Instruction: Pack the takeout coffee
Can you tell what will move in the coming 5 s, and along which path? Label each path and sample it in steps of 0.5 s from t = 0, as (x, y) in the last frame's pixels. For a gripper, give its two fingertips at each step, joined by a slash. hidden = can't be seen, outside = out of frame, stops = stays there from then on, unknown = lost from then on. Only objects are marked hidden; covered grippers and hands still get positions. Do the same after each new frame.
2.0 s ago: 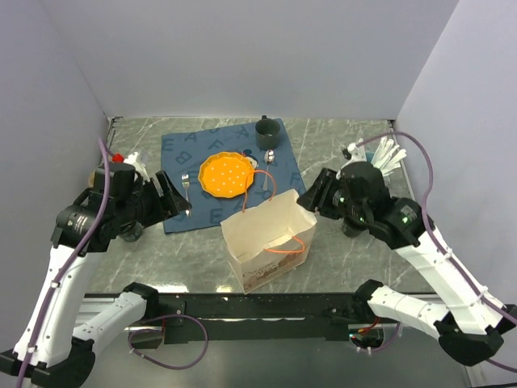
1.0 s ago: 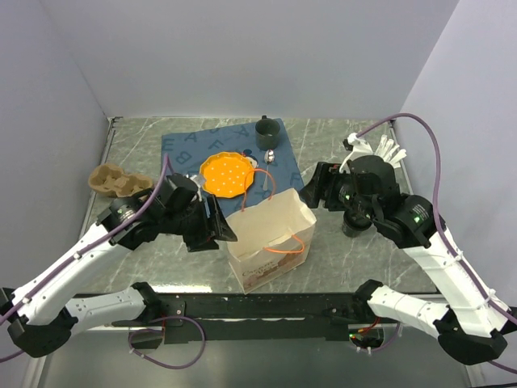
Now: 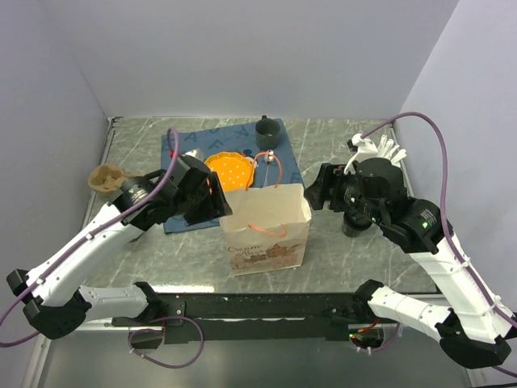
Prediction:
robot's left gripper: (210, 217)/(231, 211) (174, 182)/(199, 168) (122, 179)/(136, 162) (118, 181)/(127, 168) (119, 181)/(125, 170) (118, 190)/(125, 180) (116, 189)/(122, 180) (115, 187)/(120, 180) (113, 184)/(119, 177) stops
robot's right gripper: (306, 191)/(330, 189) (310, 193)/(334, 189) (317, 205)/(341, 198) (313, 209)/(337, 202) (302, 206)/(326, 198) (302, 205)/(326, 198) (303, 205)/(327, 198) (302, 203)/(327, 195) stops

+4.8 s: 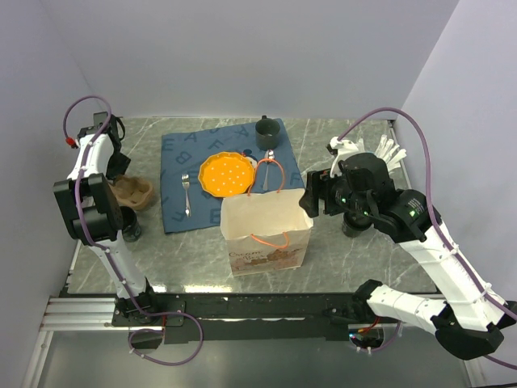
brown pulp cup carrier: (121, 183) (121, 183) (121, 183) (123, 181) (124, 180) (124, 179) (124, 179) (124, 179) (121, 176) (119, 174) (125, 167)
robot's left gripper: (113, 185)/(121, 175) (115, 188)/(123, 178) (117, 189)/(123, 182) (115, 183)/(121, 176) (117, 188)/(126, 178) (115, 181)/(124, 171) (118, 183)/(125, 175) (118, 183)/(126, 175) (119, 182)/(124, 176) (115, 177)/(121, 171) (115, 165)/(122, 160)
robot's right gripper: (301, 201)/(325, 195) (301, 200)/(325, 194) (299, 198)/(324, 192) (299, 197)/(323, 191) (298, 197)/(322, 190) (297, 197)/(321, 190) (297, 196)/(321, 188) stops

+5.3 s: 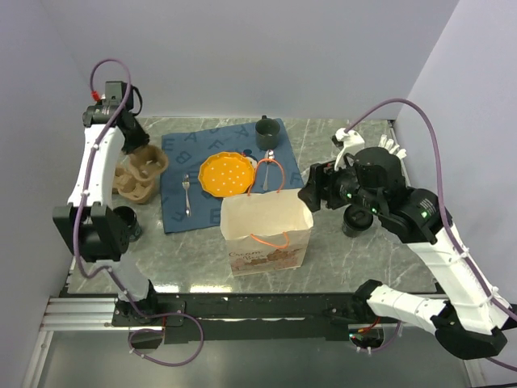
brown pulp cup carrier: (132, 158) (187, 137) (222, 161) (247, 178) (258, 186) (261, 195) (262, 203) (262, 206) (262, 208) (262, 210) (264, 217)
robot's left gripper: (134, 151)/(142, 147) (181, 136)/(190, 134) (216, 153)/(223, 156) (240, 176)/(245, 183) (256, 182)/(259, 192) (257, 188)/(260, 198) (258, 196)/(260, 206) (257, 201)/(258, 211) (258, 203)/(259, 212) (260, 205)/(261, 214) (260, 214)/(262, 224)
robot's right gripper: (300, 193)/(324, 185) (308, 195)/(331, 187) (313, 202)/(336, 196) (317, 206)/(341, 203) (317, 206)/(340, 203) (319, 205)/(343, 203) (309, 205)/(328, 204) (306, 211)/(320, 211) (304, 211)/(311, 211) (306, 210)/(306, 210) (306, 209)/(306, 209)

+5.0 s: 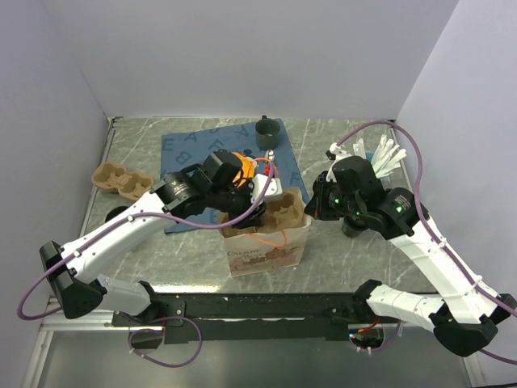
brown pulp cup carrier: (264, 217) (264, 226) (264, 235) (263, 239) (263, 244) hidden hidden hidden hidden hidden hidden
robot's left gripper: (261, 214)/(262, 224) (261, 220)/(262, 230) (264, 224)/(266, 233) (262, 224)/(265, 233) (262, 206)/(271, 232) (260, 182)/(277, 210) (225, 158)/(256, 172) (207, 207)/(226, 204) (214, 212)/(217, 212) (215, 206)/(218, 206) (225, 200)/(228, 201)
robot's right gripper: (306, 209)/(306, 209) (306, 208)/(306, 208) (304, 211)/(304, 211) (304, 211)/(304, 211) (303, 211)/(303, 211) (303, 211)/(303, 211) (299, 206)/(317, 206) (307, 202)/(334, 202) stops

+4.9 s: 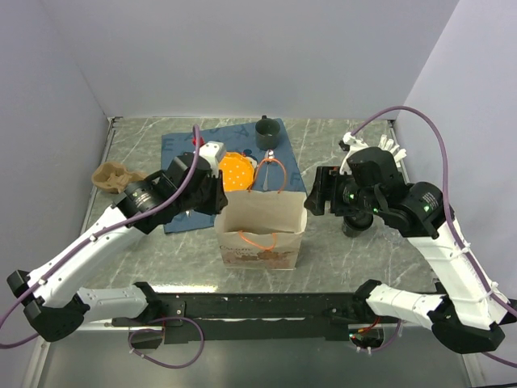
black lidded coffee cup: (356, 221) (356, 221) (356, 221) (356, 221) (356, 221) (356, 221) (356, 221) (356, 221) (354, 223) (355, 226) (336, 185)
robot's left gripper: (224, 201)/(227, 201) (216, 186)/(234, 190) (202, 206)/(222, 207) (195, 206)/(223, 209) (188, 202)/(218, 208) (185, 198)/(216, 205) (186, 196)/(217, 203) (184, 195)/(215, 202) (187, 195)/(217, 204) (203, 198)/(224, 205) (209, 202)/(225, 206)
robot's right gripper: (306, 203)/(331, 202) (307, 203)/(332, 202) (310, 195)/(340, 194) (346, 193)/(378, 200) (349, 207)/(376, 216) (350, 206)/(376, 216) (349, 211)/(373, 220) (349, 211)/(371, 219) (347, 213)/(368, 220) (347, 222)/(370, 227) (334, 178)/(360, 178)

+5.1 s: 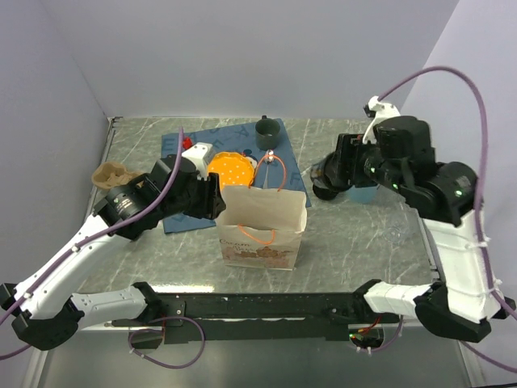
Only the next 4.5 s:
paper bag with orange handles: (261, 228) (261, 228) (261, 229) (260, 232) (263, 235) (266, 237) (260, 240) (259, 242) (265, 240) (271, 238)
brown pulp cup carrier: hidden hidden hidden (261, 242) (264, 243) (266, 244) (260, 249) (259, 250) (265, 248) (271, 246)
black lidded coffee cup: (330, 174) (296, 185) (271, 210) (263, 230) (262, 232) (262, 234) hidden hidden hidden hidden
robot's left gripper: (210, 202)/(225, 206) (213, 202)/(225, 204) (215, 200)/(226, 201) (218, 201)/(225, 202) (228, 201)/(228, 201) (233, 202)/(233, 202) (221, 203)/(232, 208) (207, 219)/(220, 221) (228, 211)/(228, 211) (242, 194)/(242, 194)
robot's right gripper: (328, 170)/(354, 168) (279, 196)/(301, 180) (266, 217)/(285, 197) (260, 236)/(278, 214) (261, 236)/(279, 215) (264, 234)/(281, 213) (268, 242)/(285, 222) (266, 247)/(282, 227) (267, 243)/(284, 222) (270, 240)/(287, 218)

